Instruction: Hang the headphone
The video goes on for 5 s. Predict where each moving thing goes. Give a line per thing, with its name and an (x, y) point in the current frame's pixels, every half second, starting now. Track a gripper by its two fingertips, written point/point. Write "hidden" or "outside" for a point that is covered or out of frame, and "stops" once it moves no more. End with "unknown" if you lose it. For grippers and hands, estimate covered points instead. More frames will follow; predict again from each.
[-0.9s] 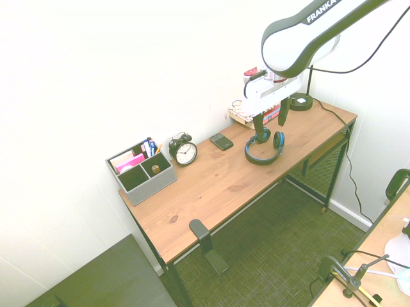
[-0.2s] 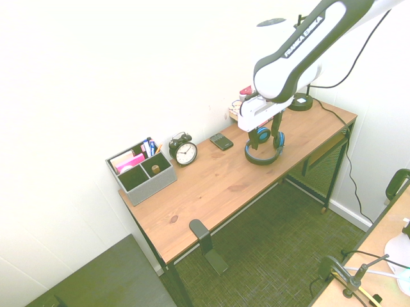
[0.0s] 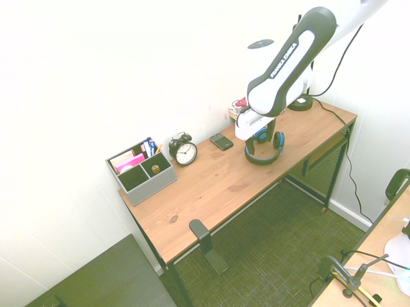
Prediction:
black and blue headphones: (265, 146) (265, 146) (265, 146) (263, 147) (262, 145) (255, 136) (236, 208) (233, 251) (231, 269) (227, 270) (225, 270)
robot gripper: (252, 155)/(268, 141) (242, 161)/(255, 148) (242, 163)/(252, 153) (244, 163)/(249, 158) (247, 158)/(250, 155) (239, 152)/(243, 149) (214, 227)/(219, 222) (210, 268)/(214, 263) (208, 283)/(216, 275) (205, 283)/(220, 268) (204, 282)/(223, 263)

